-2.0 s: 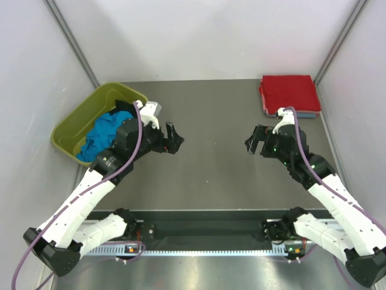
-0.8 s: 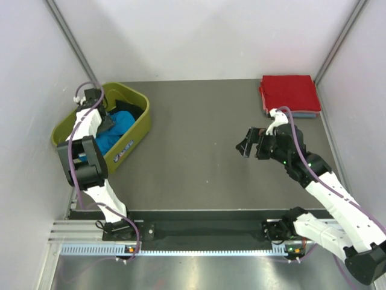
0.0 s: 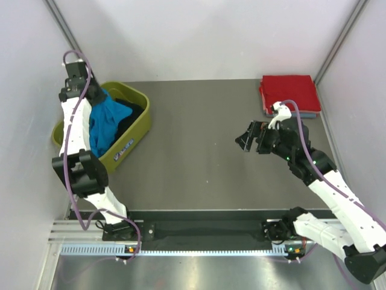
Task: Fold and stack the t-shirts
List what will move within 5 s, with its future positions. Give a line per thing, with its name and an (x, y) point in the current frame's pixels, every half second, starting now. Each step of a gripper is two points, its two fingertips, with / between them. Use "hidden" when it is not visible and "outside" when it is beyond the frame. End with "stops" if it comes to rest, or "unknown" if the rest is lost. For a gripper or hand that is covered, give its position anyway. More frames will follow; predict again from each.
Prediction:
blue t-shirt: (105, 123) (116, 94) (149, 72) (177, 101) (199, 124) (208, 136) (208, 139) (209, 141) (217, 143) (230, 151) (229, 151)
robot's left gripper: (103, 99)/(103, 99) (112, 56)/(112, 56) outside (195, 80)/(195, 80) (226, 114)/(226, 114) (207, 116)/(214, 117) (175, 149)/(183, 150) (172, 161)/(180, 162) (172, 159)/(180, 159) (167, 161)/(175, 160) (167, 175)/(172, 174)
robot's right gripper: (237, 139)/(256, 139) (238, 138)/(257, 138) (241, 136)/(261, 136) (244, 140)/(264, 142) (243, 147)/(263, 151) (243, 152)/(262, 157) (230, 164)/(243, 169) (228, 165)/(228, 165) (254, 159)/(254, 159) (283, 165)/(283, 165) (271, 166)/(271, 166)

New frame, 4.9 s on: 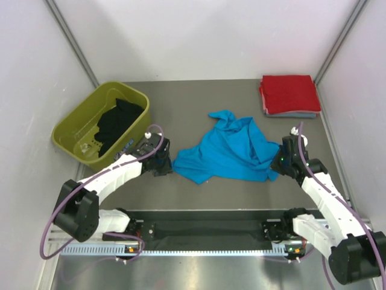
blue t-shirt: (229, 151) (229, 149) (228, 147) (228, 146) (223, 145) (219, 144) (218, 144) (216, 142) stops
robot's left gripper: (167, 173)/(172, 172) (167, 170)/(173, 169) (170, 166)/(173, 165) (167, 135)/(167, 135) (158, 127)/(158, 127) (150, 126)/(150, 126) (146, 118)/(146, 118) (148, 118)/(148, 118) (150, 123)/(150, 123) stops
robot's right gripper: (271, 165)/(271, 165) (270, 166)/(270, 166) (270, 166)/(270, 166) (267, 164)/(267, 164) (256, 152)/(262, 154) (259, 170)/(263, 173) (260, 160)/(266, 163) (259, 155)/(259, 155) (244, 142)/(248, 142) (241, 140)/(246, 141) (251, 152)/(257, 153)

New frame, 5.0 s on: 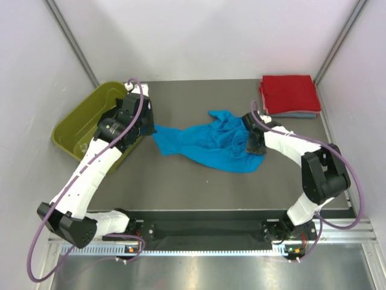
blue t-shirt: (215, 142) (221, 143) (223, 145) (224, 145) (223, 146) (223, 146) (224, 144) (227, 132) (233, 120) (248, 158) (234, 142)
robot's left gripper: (151, 126)/(151, 126) (159, 130)/(159, 130) (155, 131)/(155, 131) (158, 133)/(158, 133) (159, 135)/(159, 135) (159, 135)/(159, 135) (159, 134)/(159, 134) (159, 129)/(159, 129) (147, 77)/(147, 77) (136, 79)/(136, 79) (162, 54)/(162, 54)
robot's right gripper: (252, 153)/(257, 154) (280, 152)/(280, 152) (258, 151)/(259, 151) (275, 150)/(279, 152) (277, 165)/(280, 167) (275, 160)/(278, 163) (277, 158)/(278, 158) (283, 154)/(283, 154) (338, 105)/(338, 105) (371, 116)/(371, 116) (316, 75)/(316, 75)

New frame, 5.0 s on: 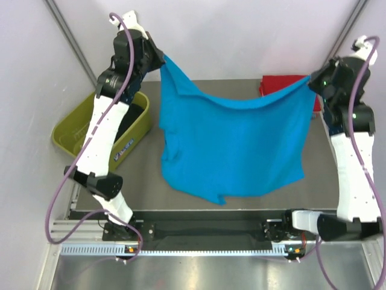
blue t-shirt: (233, 140) (232, 150) (231, 159) (229, 169) (230, 166) (230, 160) (227, 127) (228, 110) (236, 150) (233, 162) (234, 161)
robot's left gripper: (161, 52)/(161, 52) (135, 38)/(135, 38) (77, 59)/(77, 59) (128, 56)/(128, 56) (176, 102)/(176, 102) (184, 85)/(184, 85) (155, 39)/(155, 39) (114, 51)/(114, 51) (108, 45)/(108, 45) (174, 92)/(174, 92) (187, 84)/(187, 84)
robot's right gripper: (315, 73)/(315, 73) (336, 61)/(336, 61) outside (358, 105)/(358, 105) (299, 123)/(299, 123) (304, 113)/(304, 113) (334, 66)/(334, 66) (376, 93)/(376, 93) (371, 95)/(371, 95) (308, 115)/(308, 115) (302, 111)/(302, 111)

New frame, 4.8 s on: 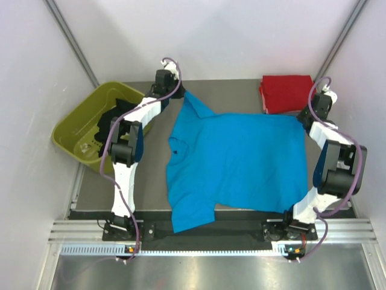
robot's left gripper: (185, 91)/(185, 91) (190, 80)/(190, 80) (188, 86)/(188, 86) (178, 84)/(178, 84) (174, 107)/(174, 107) (176, 133)/(176, 133) (171, 141)/(171, 141) (173, 150)/(173, 150) (173, 153)/(173, 153) (173, 136)/(179, 135) (167, 129)/(167, 129)
robot's right gripper: (302, 116)/(302, 116) (302, 108)/(302, 108) (304, 110)/(304, 110) (305, 122)/(305, 122) (306, 131)/(306, 131) (305, 144)/(305, 144) (306, 145)/(306, 145) (306, 148)/(306, 148) (306, 151)/(306, 151) (294, 140)/(300, 144) (208, 143)/(217, 146)

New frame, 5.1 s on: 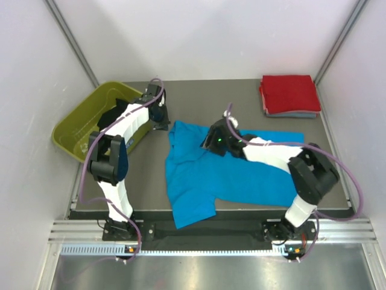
robot's left gripper: (168, 129)/(168, 129) (171, 129)/(171, 129) (172, 131)/(172, 131) (171, 133)/(171, 133) (171, 133)/(171, 133) (170, 132)/(170, 132) (170, 131)/(170, 131) (171, 121)/(173, 120) (173, 126)/(177, 126) (172, 128)/(172, 128) (172, 123)/(173, 123)
robot's right gripper: (201, 146)/(209, 150) (182, 152)/(189, 158) (181, 156)/(187, 162) (181, 156)/(186, 162) (185, 159)/(185, 159) (193, 162)/(193, 162) (197, 166)/(197, 166) (194, 159)/(200, 161) (227, 141)/(232, 144) (258, 142)/(261, 143) (265, 136)/(268, 138)

